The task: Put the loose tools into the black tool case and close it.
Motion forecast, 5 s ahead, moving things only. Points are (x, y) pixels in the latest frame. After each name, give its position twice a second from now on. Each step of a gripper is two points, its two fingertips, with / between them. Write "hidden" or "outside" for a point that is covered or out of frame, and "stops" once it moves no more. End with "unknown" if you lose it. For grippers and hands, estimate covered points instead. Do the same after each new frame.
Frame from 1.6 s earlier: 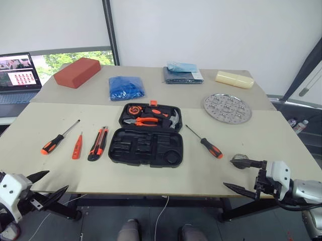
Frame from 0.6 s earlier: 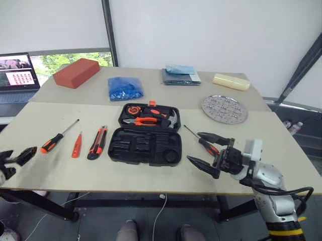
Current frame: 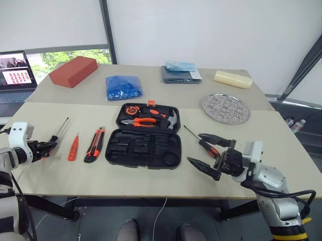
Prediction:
black and orange screwdriver: (51, 141) (87, 138) (123, 135) (137, 134) (138, 135) (138, 136) (138, 136) (137, 136) (135, 136) (132, 136) (135, 135)
black and orange screwdriver: (206, 146) (208, 146) (209, 146) (209, 146) (209, 146) (209, 146) (208, 146) (208, 145) (201, 132) (184, 119) (158, 140)
roll of black tape: hidden hidden hidden (240, 162) (240, 162) (241, 162) (240, 162) (241, 161) (239, 160) (234, 158) hidden
left gripper: (52, 142)/(57, 144) (86, 138)/(88, 141) (119, 133)/(120, 138) (137, 126)/(138, 129) (144, 125)/(145, 127) (139, 135)/(141, 141) (105, 147)/(114, 167) (107, 149)/(117, 171) (104, 145)/(117, 165) (96, 143)/(112, 159) (88, 147)/(106, 162)
right gripper: (198, 135)/(187, 157) (203, 135)/(193, 157) (209, 136)/(199, 158) (212, 139)/(202, 160) (213, 141)/(202, 161) (221, 146)/(208, 163) (246, 157)/(230, 169) (224, 142)/(211, 153) (210, 132)/(201, 140) (191, 119)/(187, 127) (162, 137)/(161, 143)

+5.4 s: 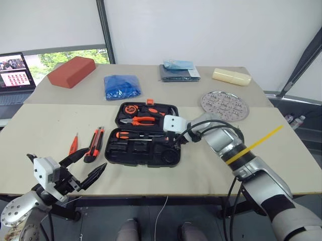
orange voltage tester pen: (73, 149) (71, 149) (72, 149) (75, 149) (73, 149) (72, 149) (74, 149) (75, 148) (73, 149) (72, 144) (93, 134)
left gripper: (90, 148)/(107, 163) (89, 148)/(107, 162) (87, 149)/(106, 163) (77, 156)/(97, 167) (73, 151)/(94, 163) (66, 155)/(87, 165) (42, 165)/(66, 169) (18, 176)/(45, 174) (46, 161)/(67, 158) (69, 146)/(75, 147) (87, 136)/(91, 138)
right gripper: (160, 137)/(159, 144) (161, 124)/(160, 127) (148, 136)/(148, 139) (150, 138)/(150, 141) (150, 137)/(150, 140) (155, 135)/(154, 141) (171, 131)/(168, 145) (187, 127)/(183, 148) (185, 124)/(181, 148) (184, 123)/(181, 148) (191, 126)/(188, 150)

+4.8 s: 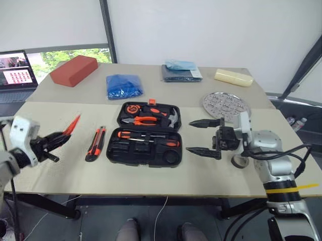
orange voltage tester pen: (69, 129) (129, 141) (130, 141) (131, 142) (131, 142) (129, 143) (128, 144) (128, 145) (128, 145) (130, 144) (132, 144)
orange and black utility knife: (96, 145) (95, 144) (97, 144) (98, 143) (98, 143) (97, 144) (95, 145) (94, 146) (94, 146) (92, 137) (111, 141)
left gripper: (64, 133)/(71, 135) (121, 140)/(122, 144) (124, 139)/(124, 144) (129, 126)/(130, 135) (133, 133)/(133, 139) (132, 142)/(131, 145) (118, 144)/(122, 146) (96, 146)/(108, 148) (75, 148)/(95, 149) (82, 139)/(94, 143) (104, 139)/(108, 149)
right gripper: (189, 124)/(186, 148) (195, 130)/(191, 154) (197, 132)/(192, 155) (198, 132)/(194, 156) (200, 134)/(195, 157) (200, 133)/(194, 156) (198, 131)/(193, 154) (197, 128)/(192, 151) (195, 125)/(191, 149) (194, 128)/(191, 152) (198, 136)/(196, 160)

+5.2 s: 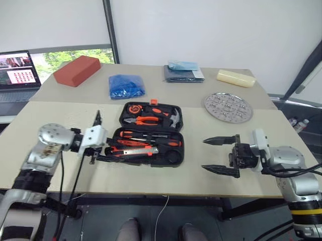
orange and black utility knife: (132, 151) (133, 152) (135, 157) (137, 157) (138, 157) (137, 157) (139, 157) (138, 157) (138, 158) stops
roll of black tape: hidden hidden hidden hidden hidden (241, 162) (242, 162) (242, 160) (242, 159) (197, 150) (175, 154)
left gripper: (125, 146)/(124, 160) (127, 147)/(126, 159) (131, 149)/(129, 163) (135, 151)/(133, 159) (138, 152)/(137, 155) (146, 154)/(145, 158) (131, 159)/(137, 185) (134, 160)/(139, 186) (135, 158)/(141, 184) (131, 156)/(139, 182) (128, 156)/(137, 180)
right gripper: (202, 142)/(201, 166) (205, 139)/(202, 164) (205, 138)/(202, 162) (205, 139)/(201, 162) (205, 141)/(200, 162) (212, 142)/(205, 161) (267, 176)/(252, 190) (258, 173)/(247, 184) (244, 162)/(238, 170) (196, 152)/(193, 158) (173, 156)/(171, 161)

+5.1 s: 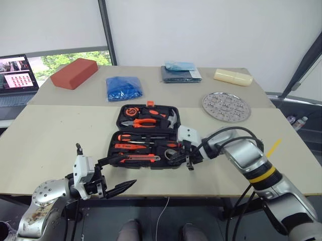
black and orange screwdriver: (136, 138) (136, 138) (137, 137) (135, 140) (139, 147) (139, 146) (139, 146) (140, 145) (139, 148) hidden hidden
black and orange screwdriver: (160, 144) (160, 144) (161, 143) (159, 145) (166, 153) (166, 153) (165, 152) (165, 150) (165, 150) hidden hidden
orange voltage tester pen: (130, 147) (129, 147) (131, 146) (128, 149) (133, 157) (133, 157) (133, 156) (134, 155) (135, 159) hidden hidden
orange and black utility knife: (135, 158) (135, 158) (136, 157) (135, 160) (139, 169) (139, 169) (139, 169) (141, 167) (143, 171) hidden hidden
roll of black tape: (172, 156) (172, 158) (172, 157) (172, 160) (179, 169) (179, 169) (179, 168) (179, 165) (182, 163) hidden hidden
black tool case: (146, 138) (146, 138) (147, 137) (145, 139) (151, 147) (151, 146) (151, 146) (150, 142) (150, 142) (155, 150) (157, 156)
left gripper: (128, 156)/(137, 180) (124, 153)/(133, 177) (99, 128)/(104, 132) (115, 130)/(116, 132) (119, 138)/(120, 140) (121, 131)/(122, 133) (123, 125)/(123, 128) (122, 126)/(122, 128) (112, 132)/(113, 135) (113, 130)/(114, 132) (115, 132)/(115, 134)
right gripper: (171, 157)/(168, 162) (174, 151)/(174, 168) (185, 128)/(182, 137) (176, 134)/(176, 136) (182, 140)/(182, 143) (180, 134)/(180, 137) (179, 129)/(179, 132) (180, 126)/(180, 128) (186, 125)/(186, 128) (195, 152)/(195, 154) (198, 169)/(198, 171)

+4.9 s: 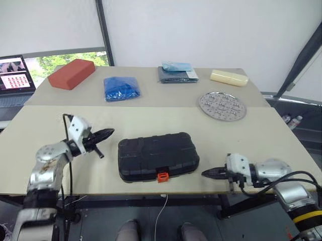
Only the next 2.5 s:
black tool case: (158, 157) (151, 153) (151, 150) (150, 152) (150, 153) (147, 152)
left gripper: (114, 129)/(114, 131) (120, 144)/(120, 146) (144, 138)/(145, 140) (159, 147)/(159, 149) stops
right gripper: (202, 173)/(202, 175) (183, 155)/(183, 157) (186, 156)/(186, 158) (179, 166)/(179, 167) (170, 163)/(170, 164) (168, 156)/(168, 158)

